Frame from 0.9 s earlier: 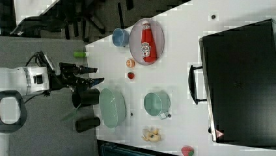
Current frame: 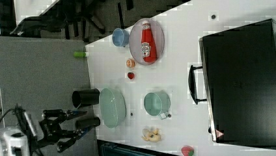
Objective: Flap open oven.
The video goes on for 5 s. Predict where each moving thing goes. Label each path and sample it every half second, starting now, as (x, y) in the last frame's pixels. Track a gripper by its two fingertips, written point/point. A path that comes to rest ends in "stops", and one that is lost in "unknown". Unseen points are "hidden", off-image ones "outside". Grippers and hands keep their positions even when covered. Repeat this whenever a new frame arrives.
oven door with black handle: (206, 86) (206, 86) (206, 86) (206, 86) (206, 86) (206, 86) (206, 86) (205, 86) (202, 85) (197, 84) (195, 83)
robot gripper: (87, 112)/(94, 125) (105, 109)/(111, 117) (123, 106)/(127, 110) (145, 101)/(148, 103) (166, 96)/(170, 97) (186, 92)/(191, 91) (199, 89)/(205, 87) (198, 87)/(203, 86) (192, 86)/(196, 86) (185, 87)/(188, 86) (183, 87)/(184, 87)

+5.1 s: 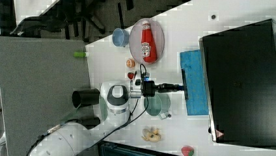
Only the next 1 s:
robot gripper: (183, 88)/(185, 88) (181, 87)/(183, 87) (171, 86)/(173, 85)

